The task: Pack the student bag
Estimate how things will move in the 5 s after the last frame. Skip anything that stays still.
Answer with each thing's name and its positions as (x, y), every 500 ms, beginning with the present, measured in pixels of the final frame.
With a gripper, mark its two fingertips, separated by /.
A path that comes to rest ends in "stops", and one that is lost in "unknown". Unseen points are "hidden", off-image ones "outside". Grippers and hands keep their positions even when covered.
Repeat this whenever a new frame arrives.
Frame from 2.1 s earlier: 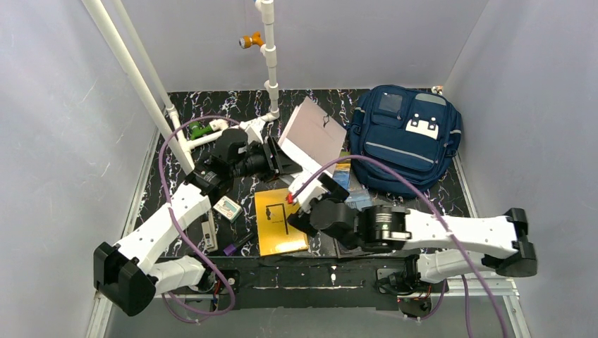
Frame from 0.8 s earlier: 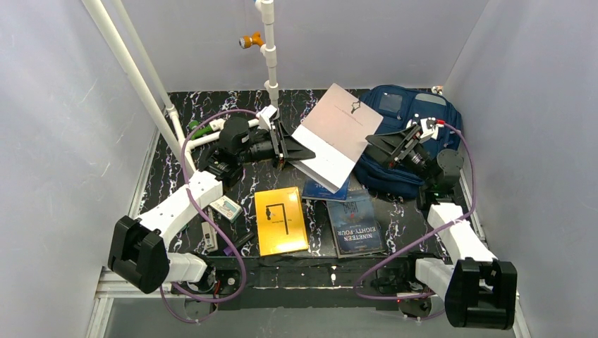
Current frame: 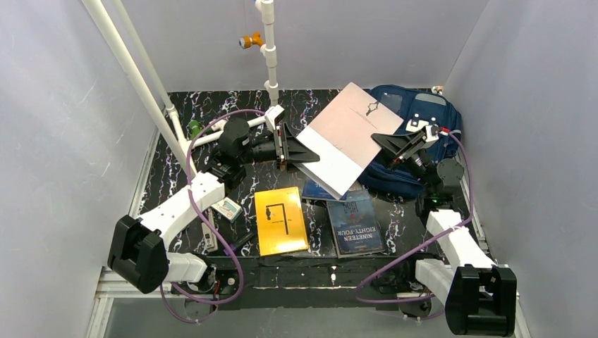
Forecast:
large pink and white book: (349, 140) (355, 127) (357, 124) (352, 126) (311, 121) (287, 131) (283, 147) (282, 158) (285, 163) (291, 163) (308, 160)
left gripper: (320, 159)/(314, 162) (330, 149)/(321, 161) (335, 145)/(326, 156) (332, 139)/(324, 150) (300, 132)/(296, 145) (282, 138)/(279, 151) (278, 150)/(275, 161) (278, 159)/(273, 168) (279, 162)/(275, 171) (283, 162)/(278, 170) (290, 156)/(285, 162)
right gripper: (371, 135)/(376, 144) (382, 127)/(385, 138) (384, 127)/(386, 139) (381, 131)/(386, 140) (371, 142)/(394, 132) (354, 153)/(373, 154) (348, 158)/(357, 171) (352, 160)/(359, 169) (353, 160)/(360, 167) (357, 154)/(363, 161) (368, 138)/(374, 144)

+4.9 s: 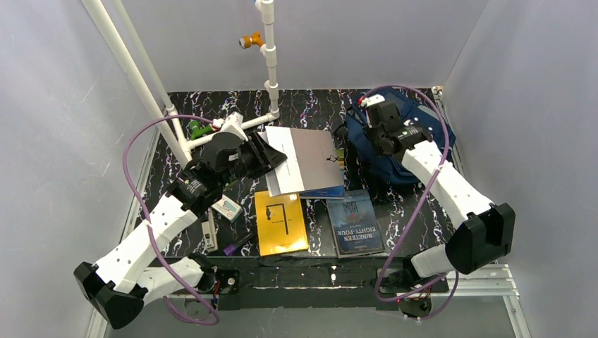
large pink and white book: (304, 161) (319, 159) (293, 163) (287, 166) (287, 167) (289, 169) (290, 169) (296, 158) (304, 152) (312, 157) (332, 161)
navy blue backpack: (399, 136) (396, 135) (390, 144) (390, 146) (390, 146) (390, 145) (391, 143) (386, 147) (383, 150) (380, 149) (366, 149)
left gripper: (287, 157)/(282, 163) (297, 153)/(291, 160) (276, 160)/(271, 167) (272, 162)/(267, 169) (272, 163)/(267, 170) (274, 164)/(269, 171) (275, 165)/(270, 172) (278, 155)/(273, 162) (282, 148)/(276, 155) (289, 152)/(283, 159) (311, 154)/(305, 160)
right gripper: (368, 140)/(374, 147) (369, 132)/(375, 138) (351, 150)/(357, 157) (341, 167)/(348, 174) (340, 173)/(347, 178) (340, 180)/(347, 185) (342, 188)/(349, 192) (355, 176)/(361, 181) (368, 158)/(374, 163) (371, 148)/(377, 153) (363, 146)/(368, 151)

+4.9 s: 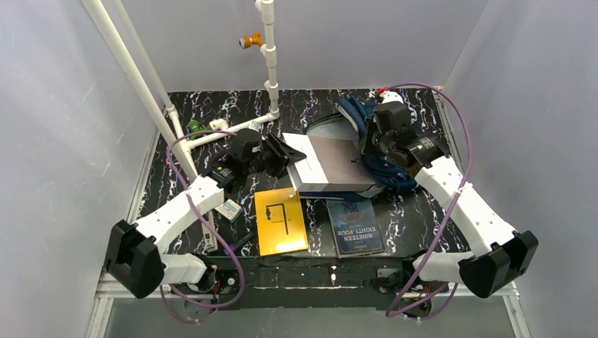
large pink and white book: (329, 163) (335, 150) (337, 139) (355, 145) (361, 145) (366, 146) (367, 147) (368, 148) hidden hidden hidden
navy blue backpack: (367, 149) (364, 149) (363, 150) (364, 152) (371, 150) (375, 149) (374, 146) (372, 143) (380, 143) stops
left gripper: (306, 156)/(301, 162) (316, 144)/(311, 150) (322, 134)/(317, 140) (346, 139)/(339, 147) (354, 134)/(343, 147) (352, 131)/(342, 149) (319, 134)/(323, 157) (285, 136)/(305, 166) (269, 164)/(286, 194) (268, 163)/(286, 193) (286, 156)/(300, 188)
right gripper: (364, 146)/(369, 151) (361, 145)/(366, 151) (359, 143)/(364, 149) (361, 141)/(366, 146) (372, 137)/(377, 143) (382, 134)/(386, 140) (388, 133)/(393, 140) (395, 132)/(400, 139) (380, 127)/(378, 158) (326, 166)/(315, 192) (339, 177)/(324, 204)

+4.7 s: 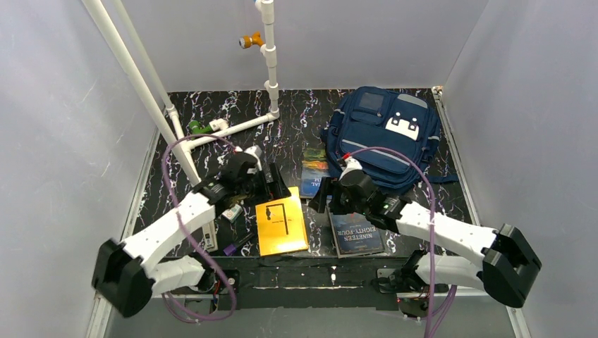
navy blue backpack: (381, 142) (382, 141) (382, 140) (382, 138) (380, 135) (376, 132) stops
Animal Farm book: (322, 174) (322, 174) (322, 173) (317, 172) (305, 167) (294, 132) (331, 93) (336, 89) (333, 91) (313, 102) (294, 113)
left gripper: (274, 164)/(291, 195) (299, 149)/(310, 180) (303, 151)/(309, 180) (296, 154)/(303, 181) (287, 141)/(298, 169) (253, 108)/(282, 133) (267, 117)/(308, 139) (280, 113)/(325, 127) (290, 112)/(332, 120) (291, 124)/(309, 132) (292, 136)/(287, 145)
right gripper: (325, 178)/(312, 206) (352, 176)/(336, 201) (358, 176)/(340, 196) (347, 180)/(332, 191) (326, 178)/(322, 183) (315, 147)/(318, 153) (341, 118)/(345, 125) (346, 114)/(349, 122) (351, 117)/(350, 127) (363, 130)/(353, 147) (376, 142)/(356, 166)

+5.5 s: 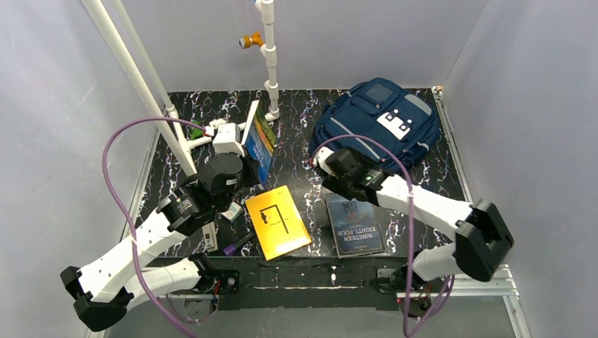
navy blue backpack: (376, 128) (376, 127) (372, 131) (358, 141) (353, 140) (352, 140) (350, 141) (348, 142) (347, 143) (363, 135) (382, 124)
Animal Farm book: (260, 142) (262, 147) (270, 152) (298, 163) (324, 155) (325, 140) (328, 139) (340, 139) (343, 143) hidden hidden
left gripper: (259, 163)/(252, 165) (261, 166)/(255, 168) (268, 169)/(262, 172) (293, 171)/(287, 176) (316, 156)/(310, 160) (318, 142)/(312, 147) (322, 141)/(316, 147) (334, 138)/(329, 146) (330, 131)/(324, 152) (319, 144)/(323, 173) (313, 166)/(329, 199)
right gripper: (323, 181)/(330, 189) (322, 182)/(328, 189) (329, 172)/(335, 178) (350, 134)/(355, 140) (358, 134)/(363, 141) (359, 134)/(364, 141) (362, 134)/(367, 141) (360, 136)/(364, 142) (359, 136)/(364, 143) (360, 127)/(364, 145) (363, 123)/(364, 155)

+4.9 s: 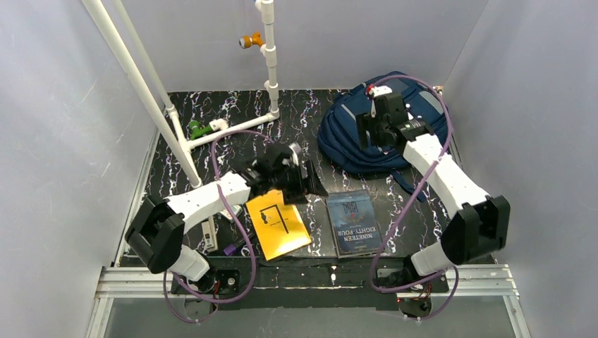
dark blue Nineteen Eighty-Four book: (355, 223) (356, 223) (357, 223) (345, 213) (338, 203) (332, 192) (322, 192) (314, 174) (316, 158) (321, 158) (326, 157)
left gripper: (310, 162)/(328, 195) (324, 186)/(335, 219) (332, 196)/(339, 228) (323, 190)/(328, 215) (317, 185)/(321, 203) (311, 179)/(315, 191) (294, 150)/(309, 173) (266, 138)/(292, 165) (267, 148)/(290, 169) (292, 151)/(305, 167) (318, 153)/(319, 164)
right gripper: (361, 115)/(364, 147) (372, 165)/(362, 195) (374, 186)/(361, 217) (368, 185)/(354, 214) (345, 191)/(341, 211) (320, 198)/(327, 207) (322, 191)/(328, 197) (326, 169)/(332, 174) (330, 156)/(335, 161) (333, 153)/(337, 159) (336, 150)/(339, 156)

